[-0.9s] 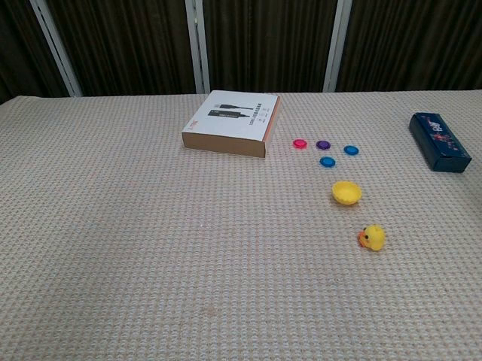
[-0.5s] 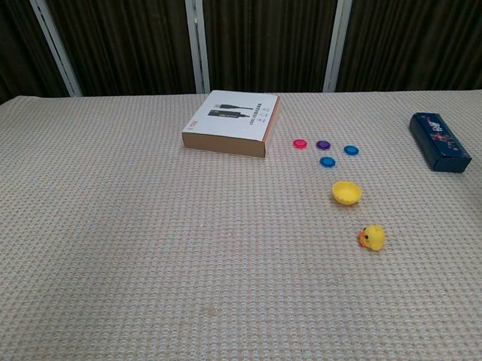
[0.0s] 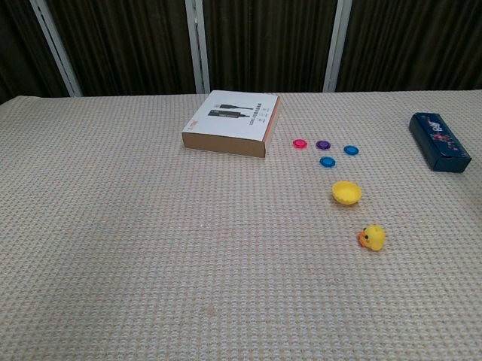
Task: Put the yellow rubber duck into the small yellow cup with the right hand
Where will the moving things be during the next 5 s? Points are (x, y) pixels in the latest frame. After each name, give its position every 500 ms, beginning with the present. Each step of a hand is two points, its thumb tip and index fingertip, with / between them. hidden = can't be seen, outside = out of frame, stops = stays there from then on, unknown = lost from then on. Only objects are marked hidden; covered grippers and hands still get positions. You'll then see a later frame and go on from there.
yellow rubber duck: (372, 238) (372, 238) (372, 238) (372, 238) (371, 237) (371, 234) (374, 230) (371, 206) (348, 193) (329, 188) (331, 184)
right robot hand: outside (480, 229)/(456, 152) (417, 265)/(384, 187) (378, 268)/(346, 201) (369, 256)/(347, 208) (368, 251)/(359, 221) (371, 245)/(365, 220) (367, 222)/(362, 197) (344, 209)/(340, 185) (326, 203)/(321, 180) (327, 199)/(322, 176)

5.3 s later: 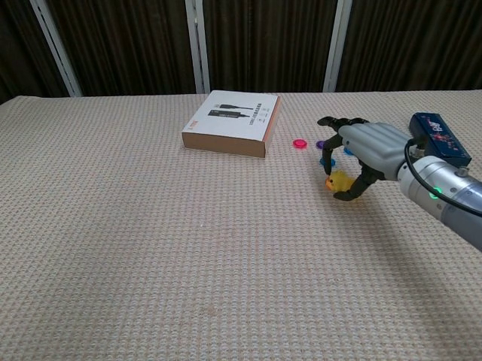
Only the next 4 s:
yellow rubber duck: (338, 181) (348, 176) (355, 178) (360, 179) (362, 179) (358, 182) stops
small yellow cup: (346, 189) (352, 186) (353, 187) (357, 188) (358, 188) (356, 187) stops
right robot hand: (334, 196)/(328, 174) (344, 190)/(339, 168) (352, 191)/(346, 170) (356, 192)/(351, 171) (360, 193)/(354, 172) (360, 192)/(353, 170) (368, 189)/(350, 153) (433, 171)/(398, 101) outside

